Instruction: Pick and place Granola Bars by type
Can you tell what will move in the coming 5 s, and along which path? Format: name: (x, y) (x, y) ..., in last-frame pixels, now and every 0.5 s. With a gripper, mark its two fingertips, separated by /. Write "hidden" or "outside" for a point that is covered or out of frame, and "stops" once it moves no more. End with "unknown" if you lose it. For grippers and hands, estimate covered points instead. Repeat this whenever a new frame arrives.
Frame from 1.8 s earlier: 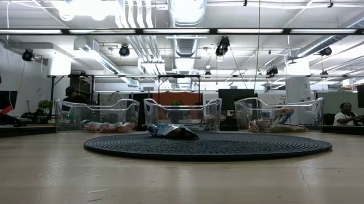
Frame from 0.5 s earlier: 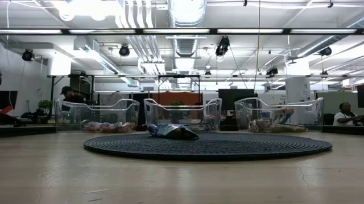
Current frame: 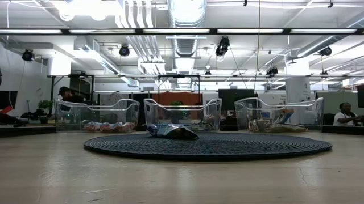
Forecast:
red and white granola bar: hidden hidden hidden hidden hidden (167, 11) (138, 34) (112, 54) (93, 75) (87, 95) (85, 114)
robot's left gripper: outside outside outside outside outside outside (136, 24)/(138, 24) (112, 45)/(115, 45) (96, 66)/(99, 66) (88, 80)/(90, 81) (89, 81)/(92, 82)
robot's right gripper: outside outside outside outside outside outside outside outside/(191, 2) stops

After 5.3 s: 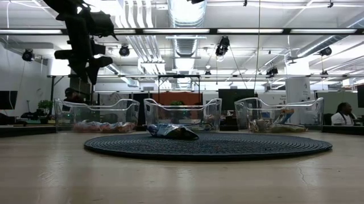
robot's left gripper: (87, 81)/(93, 83) (86, 82)/(93, 83) (87, 82)/(94, 83) (90, 83)/(90, 83) (90, 83)/(90, 83) (104, 65)/(104, 65) (117, 42)/(117, 42) (136, 9)/(136, 9) (141, 2)/(141, 2) outside outside
robot's right gripper: (188, 1)/(192, 4) (188, 1)/(192, 4) (188, 1)/(192, 4) (188, 1)/(192, 4) (188, 1)/(192, 4) (188, 1)/(192, 4) (188, 1)/(192, 4) (193, 7)/(197, 10) outside outside outside

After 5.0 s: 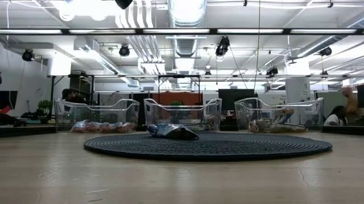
robot's left gripper: outside outside outside (179, 5)/(179, 5) (178, 20)/(178, 20) (176, 51)/(176, 51) (168, 80)/(168, 80) (162, 102)/(162, 102) (153, 113)/(153, 113) (155, 116)/(155, 116) (158, 116)/(158, 116)

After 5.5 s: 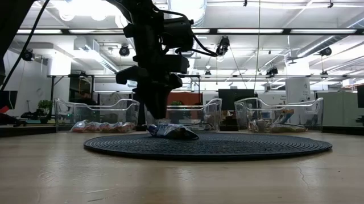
blue granola bar: (172, 131) (172, 131) (172, 131) (172, 132) (172, 132) (171, 132) (177, 121) (188, 104) (193, 90) (191, 81) (186, 78)
robot's left gripper: (160, 115)/(156, 116) (162, 115)/(152, 116) (159, 128)/(148, 129) (158, 132)/(147, 134) (154, 133)/(148, 133) (153, 133)/(149, 133) (153, 131)/(149, 132) (162, 120)/(159, 120) (183, 87)/(181, 87) (181, 79)/(180, 79) (173, 83)/(173, 83)

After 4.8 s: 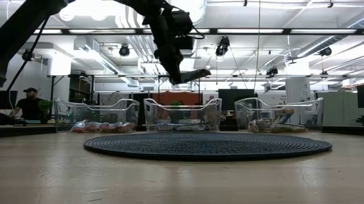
blue granola bar: (190, 76) (180, 81) (177, 91) (175, 102) (172, 114) (169, 121) stops
robot's left gripper: (178, 81)/(177, 81) (167, 85)/(167, 85) (166, 96)/(166, 96) (162, 108)/(162, 108) (162, 108)/(163, 108) (161, 108)/(163, 108) (161, 108)/(162, 108) (161, 105)/(161, 105) (165, 97)/(165, 97) (183, 76)/(183, 76) (186, 74)/(186, 74)

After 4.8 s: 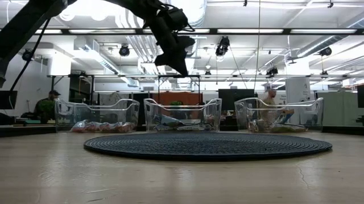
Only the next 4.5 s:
robot's left gripper: (185, 74)/(185, 74) (195, 68)/(195, 68) (196, 61)/(196, 61) (200, 21)/(200, 21) outside outside outside outside outside (119, 7)/(119, 7)
robot's right gripper: outside outside outside outside outside outside outside outside (253, 1)/(253, 1) (253, 11)/(253, 11)

